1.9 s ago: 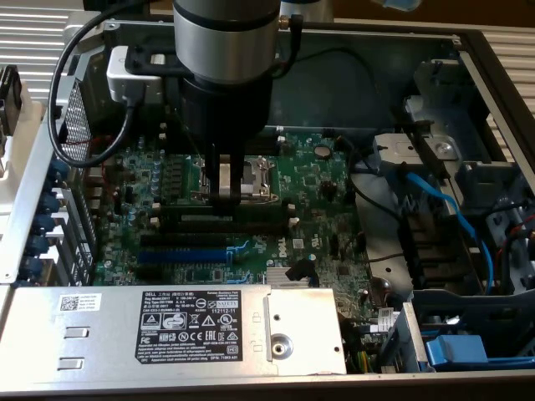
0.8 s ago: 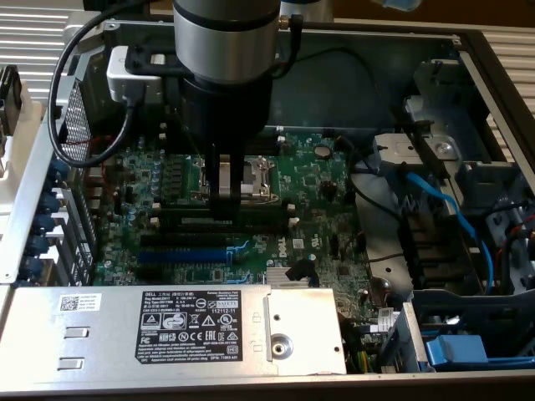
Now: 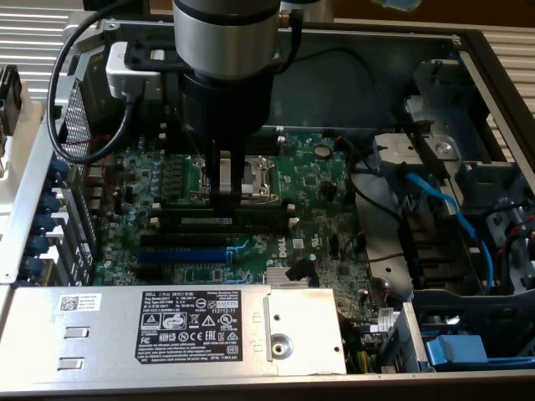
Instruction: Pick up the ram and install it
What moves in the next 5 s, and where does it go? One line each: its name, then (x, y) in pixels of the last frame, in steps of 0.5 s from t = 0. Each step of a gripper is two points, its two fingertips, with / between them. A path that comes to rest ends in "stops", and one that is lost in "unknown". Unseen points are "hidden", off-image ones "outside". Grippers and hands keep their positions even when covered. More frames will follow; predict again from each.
gripper: (224, 204)/(224, 216) (225, 202)/(225, 214) (225, 202)/(225, 214) (225, 202)/(225, 214) (225, 203)/(225, 213) (225, 208)/(225, 208) (225, 208)/(225, 208) (227, 207)/(227, 207) stops

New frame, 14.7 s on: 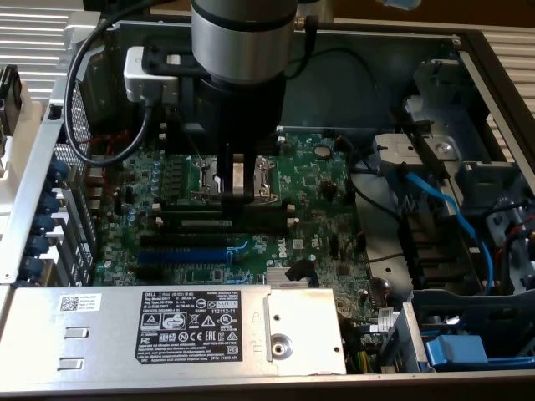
gripper: (232, 213)/(232, 213) (232, 214)/(232, 214) (232, 214)/(232, 214) (232, 207)/(232, 208) (232, 198)/(232, 198) stops

